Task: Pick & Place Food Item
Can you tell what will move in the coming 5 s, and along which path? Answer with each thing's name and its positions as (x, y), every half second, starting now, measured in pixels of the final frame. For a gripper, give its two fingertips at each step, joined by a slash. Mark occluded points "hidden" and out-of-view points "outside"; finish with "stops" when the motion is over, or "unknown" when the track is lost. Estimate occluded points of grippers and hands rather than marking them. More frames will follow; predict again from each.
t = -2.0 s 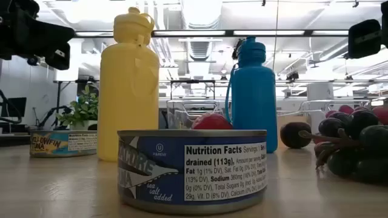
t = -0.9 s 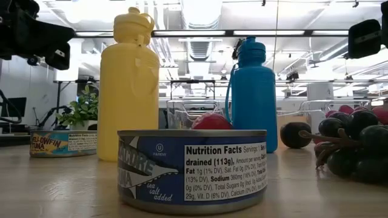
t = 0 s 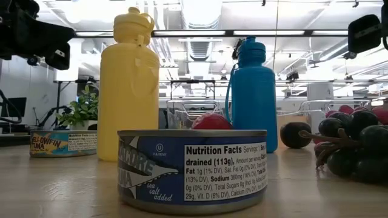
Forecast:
robot's right gripper: outside outside outside outside outside outside outside outside (251, 12)/(248, 22) (246, 29)/(244, 37) (249, 38)/(247, 45)

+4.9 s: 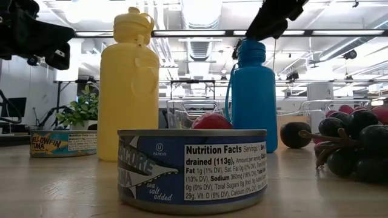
blue water bottle: (253, 97) (253, 96) (254, 96) (252, 83) (255, 45) (271, 37) (281, 47) (291, 57) (300, 68) (309, 78) (313, 92)
robot's right gripper: (248, 37)/(246, 44) (249, 42)/(248, 45) (250, 43)/(249, 45) (253, 28)/(252, 31) outside/(265, 1) outside/(278, 1) (280, 13)/(282, 14) (293, 28)/(295, 28) (302, 39)/(304, 40) (304, 51)/(306, 51) (307, 61)/(309, 61)

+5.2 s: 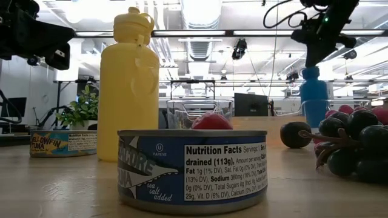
blue water bottle: (313, 97) (315, 99) (317, 103) (318, 106) (319, 110) stops
robot's right gripper: (307, 68)/(310, 68) (310, 69)/(313, 69) (315, 74)/(318, 74) (315, 79)/(318, 79) (315, 79)/(319, 79) (315, 79)/(319, 79) (314, 79)/(319, 79) (313, 79)/(319, 79) (314, 74)/(319, 74) (317, 62)/(320, 62) (311, 45)/(315, 47)

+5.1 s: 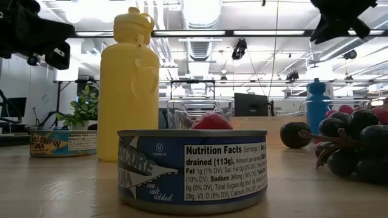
robot's left gripper: (74, 29)/(72, 28) (84, 16)/(84, 16) outside outside outside outside outside stops
robot's right gripper: (310, 42)/(314, 44) (298, 31)/(300, 33) (287, 25)/(287, 27) (281, 23)/(279, 26) (278, 25)/(277, 28) (275, 21)/(273, 24) (275, 21)/(273, 23) (275, 20)/(273, 24) (283, 29)/(276, 39) (311, 58)/(298, 68) (351, 95)/(329, 103)

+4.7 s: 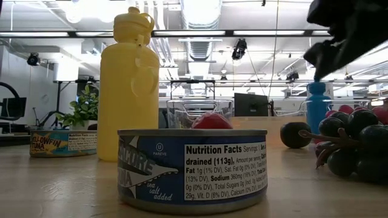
red grape bunch: (358, 131) (358, 131) (358, 131) (354, 131) (334, 113) (323, 85) (283, 46) (253, 36) (263, 68) (265, 92) (265, 110)
robot's right gripper: (338, 69)/(319, 80) (353, 108)/(332, 113) (348, 116)/(333, 119) (340, 116)/(339, 116) (319, 90)/(319, 90) (307, 61)/(307, 61) (268, 14)/(268, 14) (251, 19)/(251, 19) (258, 55)/(258, 55) (259, 78)/(259, 78) (256, 99)/(256, 99)

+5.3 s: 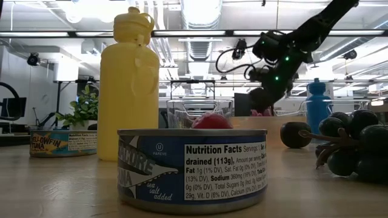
robot's right gripper: (259, 112)/(259, 112) (263, 114)/(263, 113) (262, 114)/(264, 113) (259, 106)/(265, 104) (254, 57)/(256, 58) (263, 21)/(263, 21) (265, 22)/(265, 22) (248, 53)/(248, 53) (223, 97)/(223, 97) (223, 122)/(223, 122) (219, 115)/(219, 115)

